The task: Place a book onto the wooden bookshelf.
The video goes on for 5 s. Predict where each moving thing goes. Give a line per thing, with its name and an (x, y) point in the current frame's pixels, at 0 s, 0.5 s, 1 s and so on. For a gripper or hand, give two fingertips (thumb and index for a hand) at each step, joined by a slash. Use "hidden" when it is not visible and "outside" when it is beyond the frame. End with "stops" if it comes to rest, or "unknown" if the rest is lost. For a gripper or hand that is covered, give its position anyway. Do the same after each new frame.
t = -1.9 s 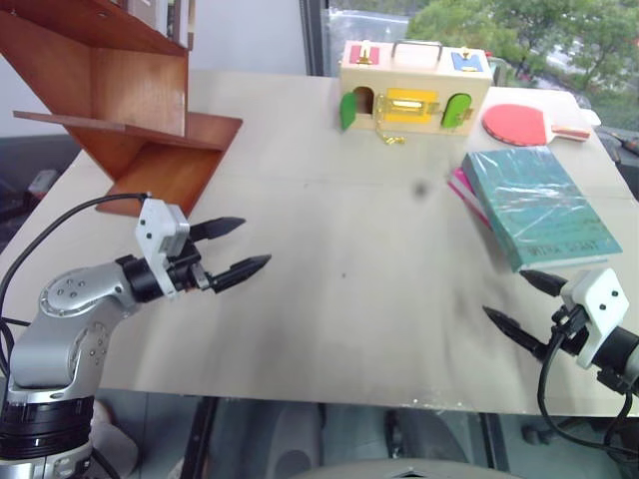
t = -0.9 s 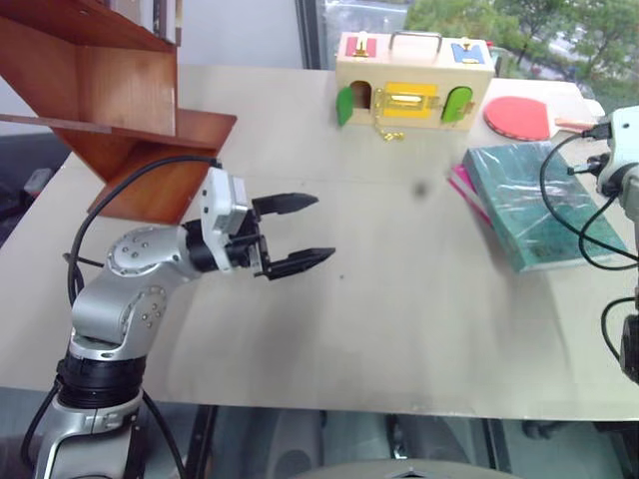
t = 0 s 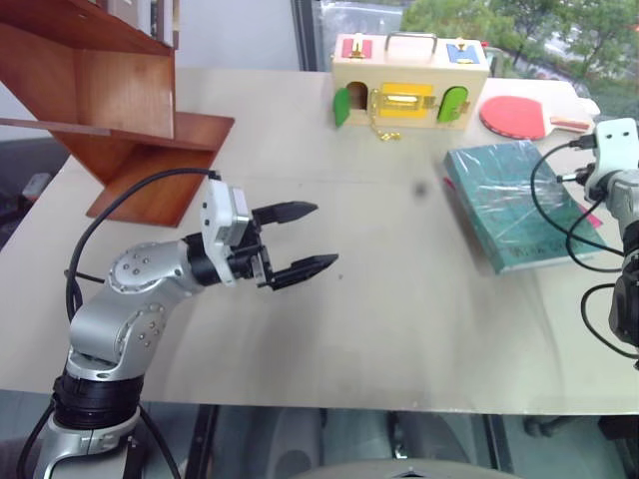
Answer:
teal plastic-wrapped book: (519, 205) (519, 205) (511, 206) (516, 207) (513, 206) (512, 206) (510, 204) (507, 203) (496, 201) (463, 196) (452, 193)
pink book: (519, 202) (519, 202) (516, 203) (522, 204) (519, 203) (518, 203) (515, 202) (512, 201) (505, 200) (486, 202) (478, 202)
left gripper: (318, 207)/(339, 256) (316, 206)/(338, 254) (310, 206)/(333, 254) (319, 205)/(342, 246) (357, 200)/(378, 231) (364, 197)/(382, 236) (341, 195)/(359, 249) (332, 194)/(352, 252) (330, 194)/(351, 252) (331, 190)/(351, 250) (332, 189)/(353, 248)
right gripper: (576, 175)/(574, 180) (573, 190)/(570, 195) (563, 192)/(560, 197) (584, 179)/(581, 185) (576, 190)/(573, 196) (572, 194)/(570, 199) (572, 188)/(570, 193) (573, 195)/(571, 200) (560, 201)/(559, 205) (536, 206)/(536, 211) (524, 207)/(524, 211)
human hand: outside outside outside outside outside outside (48, 188)/(23, 104) (108, 196)/(85, 118) (67, 223)/(39, 148) outside outside

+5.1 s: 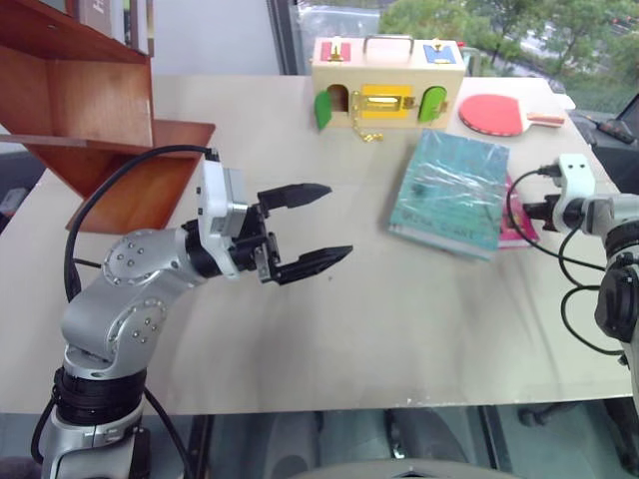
teal plastic-wrapped book: (451, 193) (426, 188) (430, 188) (371, 184) (369, 184) (378, 181) (385, 178) (379, 177) (381, 170) (383, 164) (375, 168)
pink book: (477, 202) (452, 204) (454, 205) (398, 202) (398, 202) (402, 202) (407, 198) (400, 197) (405, 194) (413, 188) (411, 188)
left gripper: (332, 189)/(353, 247) (332, 190)/(353, 249) (329, 190)/(351, 246) (310, 196)/(334, 247) (284, 199)/(312, 245) (230, 214)/(259, 255) (230, 211)/(261, 252) (237, 205)/(267, 246) (233, 207)/(265, 245) (230, 207)/(265, 245) (264, 192)/(294, 226)
right gripper: (522, 207)/(522, 211) (500, 208)/(500, 212) (491, 194)/(491, 198) (443, 199)/(443, 203) (441, 167)/(441, 171) (318, 228)/(318, 232) (370, 241)/(370, 245) (358, 211)/(358, 215) (317, 166)/(315, 171) (326, 203)/(324, 208) (382, 165)/(382, 170)

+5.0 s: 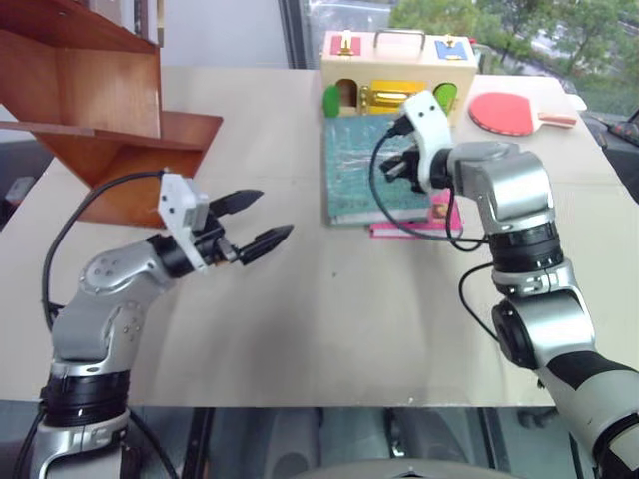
teal plastic-wrapped book: (375, 168) (385, 170) (386, 169) (386, 169) (390, 174) (391, 181) (389, 165) (378, 137) (373, 82) (220, 58) (151, 103)
pink book: (411, 188) (420, 190) (422, 190) (422, 191) (420, 190) (423, 190) (426, 191) (423, 191) (423, 192) (419, 191) (417, 190)
left gripper: (264, 192)/(294, 226) (282, 200)/(310, 215) (323, 175)/(333, 182) (357, 171)/(353, 185) (380, 187)/(373, 207) (376, 191)/(375, 215) (365, 171)/(365, 190) (354, 155)/(351, 168) (336, 123)/(332, 133) (170, 62)/(168, 79) (125, 94)/(125, 108)
right gripper: (382, 165)/(382, 170) (413, 181)/(413, 187) (453, 199)/(425, 235) (491, 211)/(445, 252) (501, 212)/(450, 254) (491, 200)/(442, 244) (482, 199)/(436, 248) (482, 200)/(437, 250) (489, 203)/(446, 252) (477, 173)/(442, 226) (446, 157)/(411, 219)

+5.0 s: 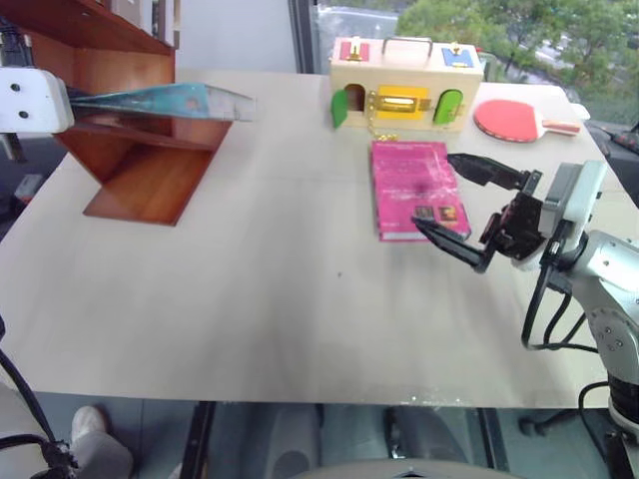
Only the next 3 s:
teal plastic-wrapped book: (151, 103) (120, 117) (116, 114) (113, 111) (108, 112) (105, 115) (103, 119)
left gripper: (125, 94)/(125, 108) (48, 70)/(69, 129) (128, 95)/(146, 131) (208, 120)/(224, 133) (224, 132)/(242, 141) (232, 179)/(253, 192) (221, 236)/(256, 258)
right gripper: (446, 157)/(411, 219) (423, 149)/(390, 216) (431, 144)/(401, 209) (439, 139)/(411, 202) (443, 159)/(415, 218) (448, 184)/(420, 236) (484, 217)/(453, 255)

